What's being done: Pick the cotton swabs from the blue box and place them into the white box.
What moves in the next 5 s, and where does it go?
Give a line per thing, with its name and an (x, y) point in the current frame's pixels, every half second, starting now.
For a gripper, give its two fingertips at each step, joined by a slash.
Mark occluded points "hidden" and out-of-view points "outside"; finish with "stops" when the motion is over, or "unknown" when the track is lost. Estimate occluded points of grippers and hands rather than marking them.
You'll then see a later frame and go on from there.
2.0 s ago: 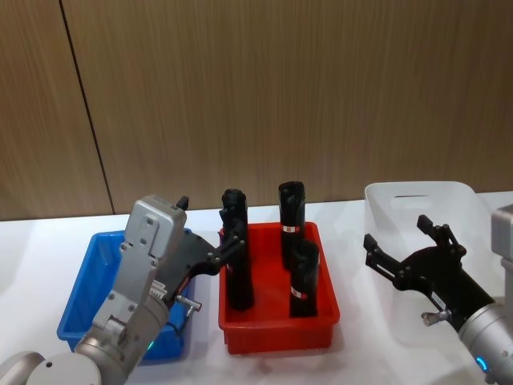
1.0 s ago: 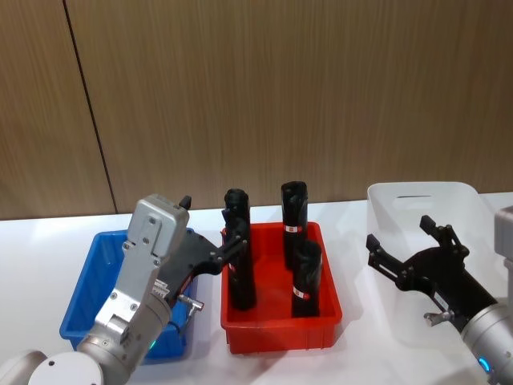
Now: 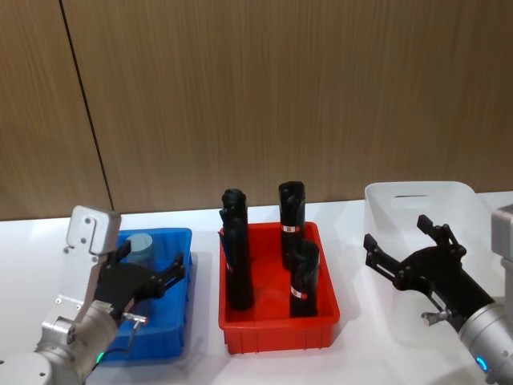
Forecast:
cotton swab jar with blue lid: (135, 293) (135, 293) (135, 293) (135, 293) (136, 293) (137, 293) (138, 290) (136, 278) (153, 261) (180, 253) (214, 258)
left gripper: (128, 243)/(180, 257) (106, 264)/(158, 271) (95, 282)/(147, 286) (94, 285)/(145, 287) (103, 282)/(151, 285) (113, 279)/(157, 282) (119, 277)/(157, 280) (119, 268)/(154, 269) (136, 248)/(170, 256) (163, 240)/(197, 253) (196, 244)/(229, 262)

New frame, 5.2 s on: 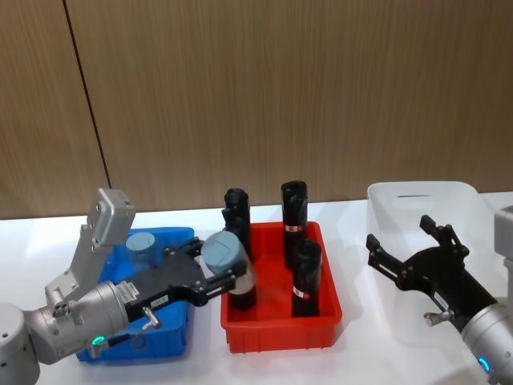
cotton swab jar with blue lid: (228, 262) (252, 276) (260, 284) (262, 288) stops
left gripper: (209, 246)/(242, 267) (235, 254)/(266, 284) (244, 259)/(273, 294) (247, 262)/(275, 298) stops
right gripper: (370, 237)/(425, 217) (368, 237)/(422, 217) (366, 238)/(419, 218) (355, 252)/(405, 228) (337, 279)/(379, 246) (317, 307)/(352, 266) (296, 327)/(327, 280) (279, 326)/(307, 279) (263, 326)/(291, 276) (252, 326)/(282, 274) (244, 326)/(276, 273)

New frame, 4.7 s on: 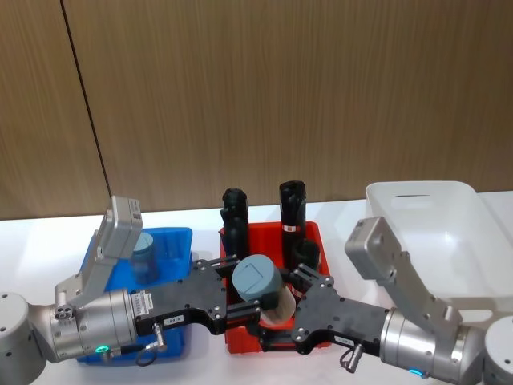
cotton swab jar with blue lid: (264, 290) (264, 290) (261, 290) (261, 286) (266, 284) (276, 285) (299, 278) (339, 253) (383, 229) (425, 225) (460, 287)
left gripper: (248, 262)/(277, 298) (248, 262)/(277, 298) (248, 262)/(277, 299) (249, 260)/(278, 300) (253, 257)/(281, 308) (254, 257)/(280, 309) stops
right gripper: (248, 326)/(279, 273) (241, 326)/(273, 274) (248, 319)/(269, 280) (248, 316)/(270, 277) (253, 314)/(275, 275) (262, 313)/(286, 275) (283, 304)/(309, 270) (321, 274)/(351, 249) (363, 245)/(396, 232) (405, 239)/(437, 232) (417, 241)/(457, 231)

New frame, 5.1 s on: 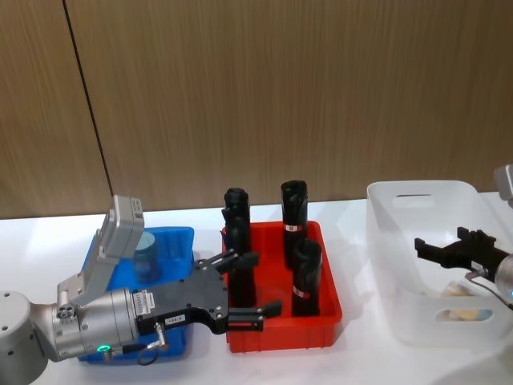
left gripper: (257, 257)/(281, 307) (253, 254)/(280, 302) (245, 242)/(280, 287) (235, 230)/(276, 271) (223, 219)/(269, 254) (208, 208)/(257, 238) (193, 201)/(246, 228) (186, 199)/(240, 225) stops
right gripper: (418, 241)/(460, 230) (409, 241)/(451, 229) (391, 242)/(436, 227) (377, 240)/(426, 222) (370, 238)/(423, 218) (370, 237)/(425, 217) (369, 237)/(424, 217) (364, 240)/(417, 220) (355, 250)/(406, 227) (338, 267)/(384, 239) (322, 275)/(365, 246)

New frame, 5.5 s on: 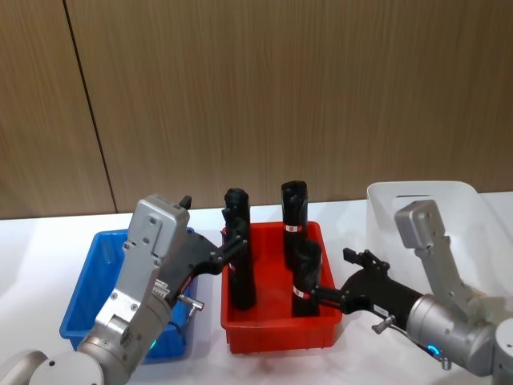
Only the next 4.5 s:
black roll with red label: (307, 278) (307, 278) (305, 278) (306, 276) (309, 263) (336, 206) (392, 164) (423, 175) (436, 208) (456, 255)
right gripper: (307, 283)/(345, 253) (295, 282)/(332, 254) (289, 278)/(321, 253) (291, 268)/(317, 252) (296, 249)/(320, 236) (327, 198)/(353, 185) (387, 157)/(414, 144) (415, 166)/(443, 154) (420, 183)/(450, 174) (413, 185)/(454, 172)

